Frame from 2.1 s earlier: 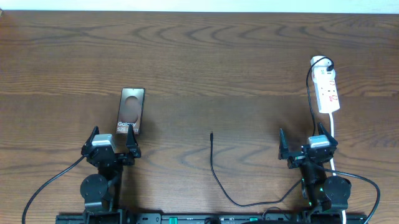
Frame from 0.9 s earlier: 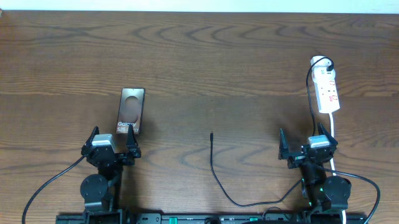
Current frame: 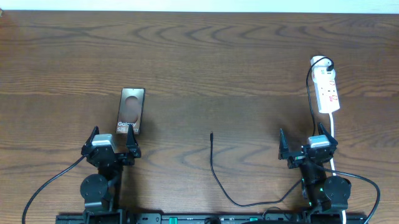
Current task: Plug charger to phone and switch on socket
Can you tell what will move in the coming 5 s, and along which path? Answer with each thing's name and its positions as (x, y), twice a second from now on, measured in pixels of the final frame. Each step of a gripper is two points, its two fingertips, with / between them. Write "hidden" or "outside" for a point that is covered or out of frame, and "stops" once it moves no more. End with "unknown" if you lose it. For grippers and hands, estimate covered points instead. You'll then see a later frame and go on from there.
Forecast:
robot's left gripper: (100, 128)/(131, 127) (100, 128)/(131, 127) (100, 128)/(131, 127) (100, 128)/(131, 127) (100, 128)/(131, 127) (100, 128)/(131, 127) (100, 128)/(131, 127) (93, 114)/(127, 114) (90, 92)/(124, 92) (99, 94)/(130, 94) (117, 91)/(129, 91)

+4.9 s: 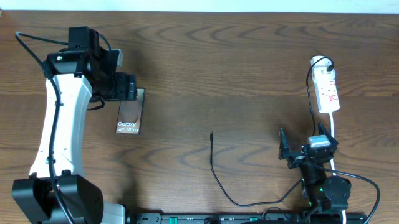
robot's left gripper: (110, 93)/(135, 92) (108, 89)/(139, 89) (104, 91)/(136, 90) (111, 99)/(140, 97) (115, 104)/(142, 103) (116, 105)/(143, 104) (118, 113)/(144, 112) (116, 110)/(143, 111) (118, 110)/(144, 113) stops

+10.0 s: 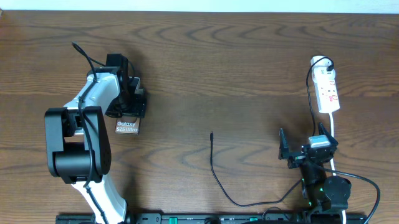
Galaxy smartphone: (130, 111) (130, 111) (130, 111) (130, 111) (130, 111) (130, 111) (129, 111) (128, 101) (133, 89) (149, 92) (163, 91)
robot's left gripper: (120, 113)/(142, 115) (121, 113)/(141, 115) (121, 113)/(141, 115) (121, 113)/(141, 115) (121, 113)/(141, 115) (121, 113)/(141, 115) (121, 113)/(141, 115) (116, 96)/(138, 98) (120, 93)/(141, 89) (147, 98)/(159, 81) (169, 99)/(174, 76)

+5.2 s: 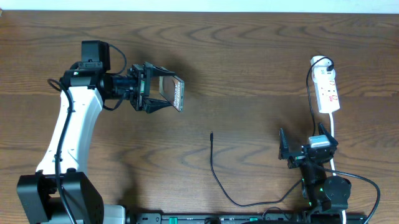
Galaxy smartphone: (169, 90) (166, 89) (162, 91) (150, 97) (129, 113) (127, 116) stops
robot's left gripper: (171, 99)/(174, 75) (169, 97)/(170, 73) (169, 97)/(170, 73) (147, 108)/(153, 85) (124, 125)/(132, 104) stops
robot's right gripper: (282, 130)/(317, 124) (282, 130)/(317, 124) (282, 130)/(317, 124) (282, 130)/(317, 124) (282, 130)/(317, 124) (284, 129)/(319, 124) (285, 129)/(321, 124) (271, 133)/(304, 120) (272, 132)/(306, 118) (260, 113)/(287, 99) (243, 107)/(257, 92)

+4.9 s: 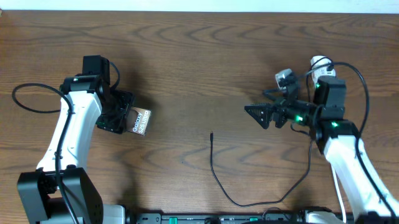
Galaxy smartphone: (127, 116) (127, 116) (127, 116) (127, 116) (127, 116) (128, 117) (133, 116) (143, 115) (149, 114) (153, 114) (156, 115)
robot's left gripper: (123, 127)/(131, 106) (123, 127)/(131, 106) (123, 127)/(131, 106) (123, 127)/(131, 106) (123, 127)/(131, 106) (123, 127)/(131, 106) (128, 125)/(134, 104) (140, 124)/(146, 103) (146, 123)/(152, 101) (150, 124)/(156, 102) (158, 125)/(164, 104)
robot's right gripper: (245, 107)/(261, 93) (242, 109)/(250, 91) (240, 102)/(243, 90) (239, 99)/(242, 94) (235, 97)/(237, 96) (231, 99)/(233, 98) (221, 102)/(224, 101) (203, 107)/(207, 108) (186, 110)/(192, 113) (171, 114)/(180, 118) (169, 113)/(177, 117)

